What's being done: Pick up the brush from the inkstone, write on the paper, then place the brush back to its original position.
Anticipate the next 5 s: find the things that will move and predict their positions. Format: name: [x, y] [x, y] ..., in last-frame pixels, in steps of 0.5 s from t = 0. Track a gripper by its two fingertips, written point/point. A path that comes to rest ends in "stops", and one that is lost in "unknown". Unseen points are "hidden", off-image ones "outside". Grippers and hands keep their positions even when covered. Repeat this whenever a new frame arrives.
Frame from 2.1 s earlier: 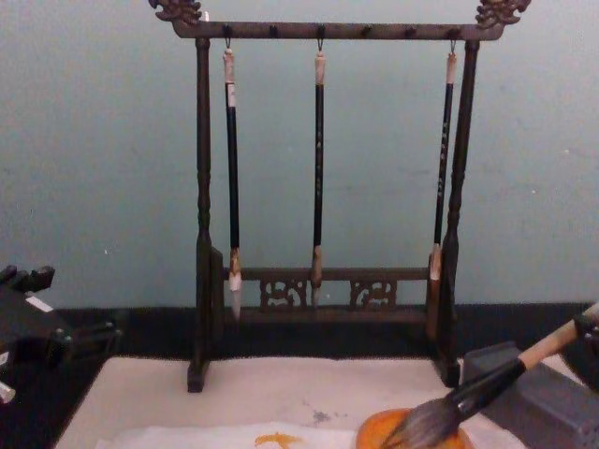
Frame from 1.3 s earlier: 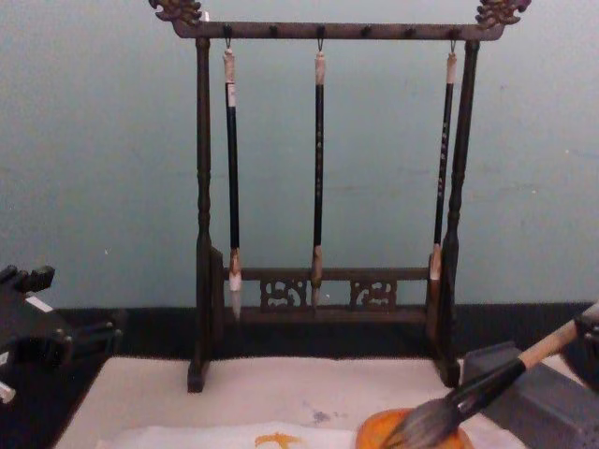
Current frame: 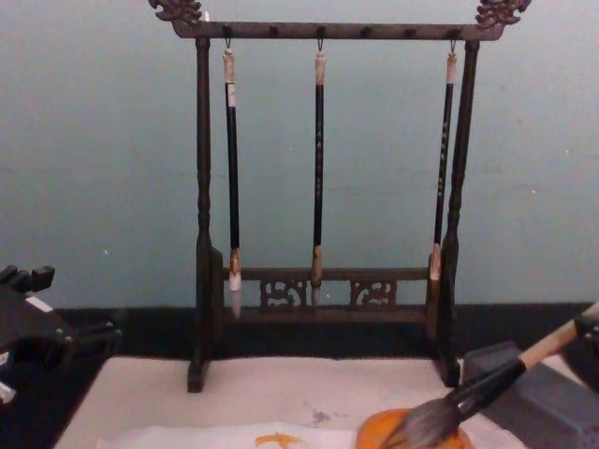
large calligraphy brush with wooden handle: [499, 379] [499, 379] [499, 379] [499, 379] [499, 379] [499, 379] [499, 379] [499, 379] [499, 379] [499, 379] [500, 361]
robot's right gripper: [579, 318]/outside [580, 317]/outside [592, 306]/outside [594, 302]/outside [569, 294]/outside [546, 294]/[586, 350] [537, 291]/[576, 347] [539, 293]/[573, 342] [548, 306]/[565, 331] [555, 314]/[562, 325] [553, 305]/[560, 315]

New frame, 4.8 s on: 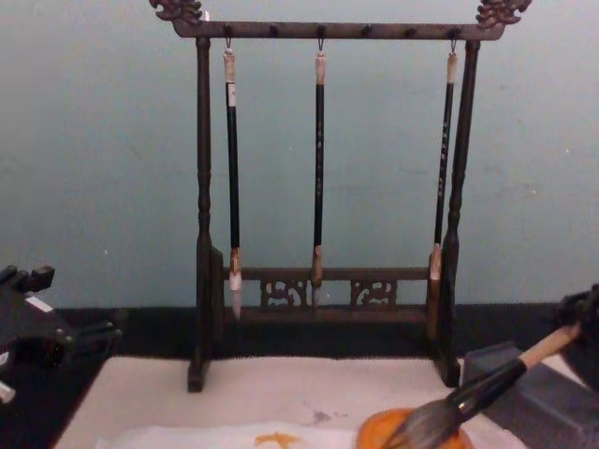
large calligraphy brush with wooden handle: [499, 379] [501, 335] [498, 289] [479, 250] [449, 247] [434, 269] [437, 288] [454, 305] [484, 328] [497, 355] [492, 368]
robot's right gripper: [555, 314]/[562, 324] [552, 265]/[559, 276] [552, 199]/[559, 208] [501, 139]/[510, 143] [447, 130]/[459, 131] [432, 151]/[445, 150] [428, 164]/[440, 163] [440, 180]/[452, 176] [473, 199]/[485, 193] [479, 232]/[491, 224] [471, 233]/[483, 225]

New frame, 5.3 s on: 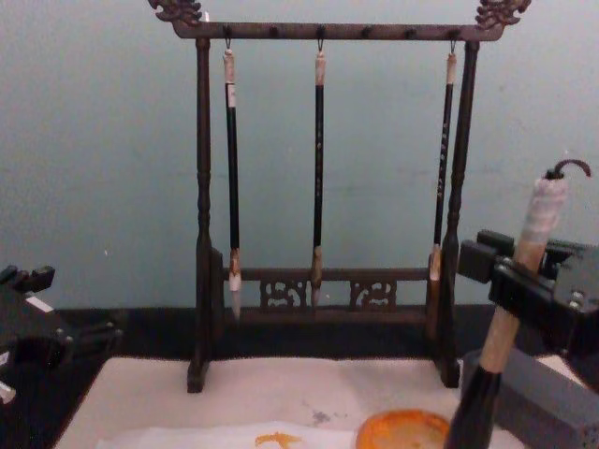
large calligraphy brush with wooden handle: [488, 376] [511, 377] [535, 379] [557, 368] [551, 311] [522, 288] [505, 318] [498, 340] [495, 349] [492, 356] [489, 361]
robot's right gripper: [468, 247]/[480, 239] [485, 258]/[497, 250] [511, 257]/[523, 248] [538, 252]/[550, 242] [546, 171]/[559, 165] [541, 157]/[552, 160] [542, 222]/[550, 231] [541, 258]/[547, 268] [534, 269]/[541, 279] [534, 277]/[540, 287] [528, 283]/[534, 293]

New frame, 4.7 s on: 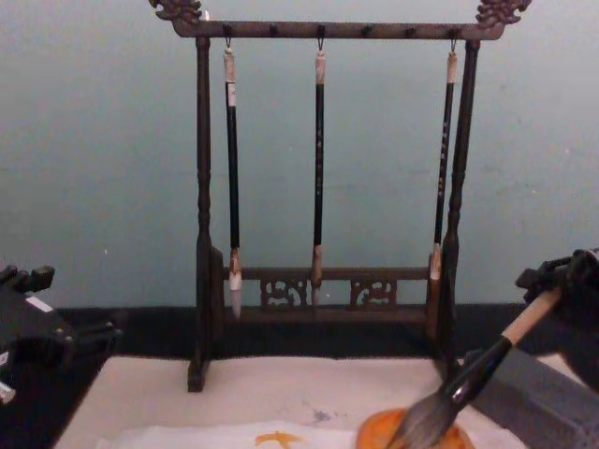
large calligraphy brush with wooden handle: [490, 358] [489, 363] [488, 365] [490, 370] [491, 374] stops
robot's right gripper: [530, 279]/[537, 289] [528, 286]/[535, 295] [525, 282]/[536, 297] [515, 268]/[542, 309] [512, 262]/[548, 316] [518, 269]/[554, 322] [532, 278]/[570, 330] [582, 285]/outside [597, 261]/outside [543, 319]/outside [532, 357]/outside

